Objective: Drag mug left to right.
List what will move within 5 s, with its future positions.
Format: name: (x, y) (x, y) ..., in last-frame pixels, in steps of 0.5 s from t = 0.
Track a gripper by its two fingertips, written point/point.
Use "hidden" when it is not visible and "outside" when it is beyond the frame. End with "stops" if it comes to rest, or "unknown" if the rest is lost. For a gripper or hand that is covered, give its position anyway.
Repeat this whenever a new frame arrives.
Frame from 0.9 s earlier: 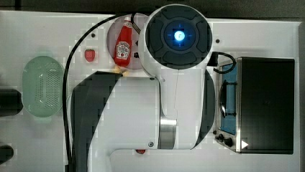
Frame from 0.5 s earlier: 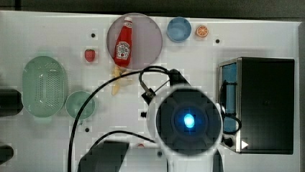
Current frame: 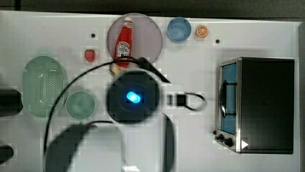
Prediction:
green mug: (81, 105) hidden hidden hidden hidden hidden (98, 107) (106, 106) (119, 105) (132, 105) (145, 105)
gripper: (154, 113)/(132, 91) (115, 115)/(92, 106) (103, 115)/(81, 112) (107, 113)/(87, 111) (106, 115)/(89, 114) (101, 112)/(94, 111) (111, 109)/(104, 108) (126, 106)/(119, 105) (137, 107)/(131, 106) (148, 105)/(142, 105) (163, 106)/(157, 106)

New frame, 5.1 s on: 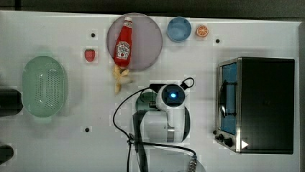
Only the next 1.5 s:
green mug: (150, 105) (160, 106) (164, 107) (164, 107)
gripper: (167, 107)/(161, 107) (180, 110)/(174, 110) (188, 111)/(171, 110) (178, 104)/(155, 92)

